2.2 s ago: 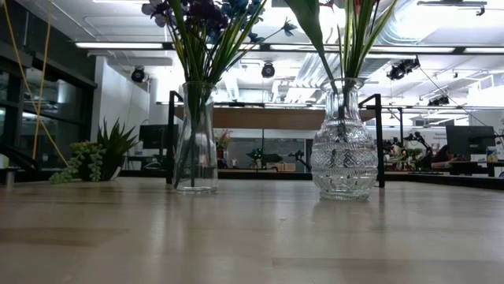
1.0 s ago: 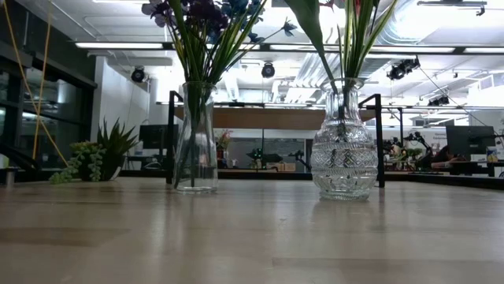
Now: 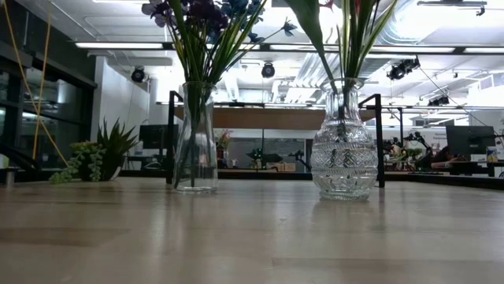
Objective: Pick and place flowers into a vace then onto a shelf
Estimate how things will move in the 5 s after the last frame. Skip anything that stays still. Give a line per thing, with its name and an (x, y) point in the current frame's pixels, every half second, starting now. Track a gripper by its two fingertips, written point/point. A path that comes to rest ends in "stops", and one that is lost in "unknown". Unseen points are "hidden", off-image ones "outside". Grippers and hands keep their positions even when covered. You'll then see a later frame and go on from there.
flower bunch with thin green leaves: (346, 9) (342, 19) (338, 29) (336, 36) (337, 36) (337, 37) stops
robot's right gripper: outside outside outside outside outside (321, 3)/(321, 3) (320, 8)/(322, 9) (318, 13)/(321, 14) (320, 5)/(328, 10) outside outside/(344, 11)

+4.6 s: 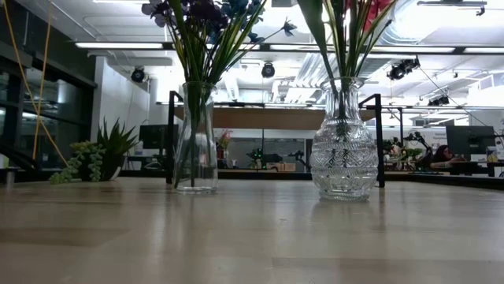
flower stem with broad green leaves: (324, 50) (321, 51) (317, 52) stops
robot's right gripper: outside outside/(346, 9) outside outside outside outside outside outside outside outside outside

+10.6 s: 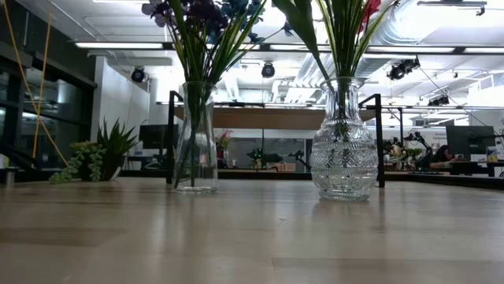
robot's right gripper: outside outside outside/(476, 87) (479, 78)/(450, 104) outside/(472, 112) (493, 75)/(445, 109) (432, 60)/(406, 99) (395, 54)/(389, 84) (385, 94)/(384, 111) (350, 113)/(362, 122) (327, 122)/(347, 132)

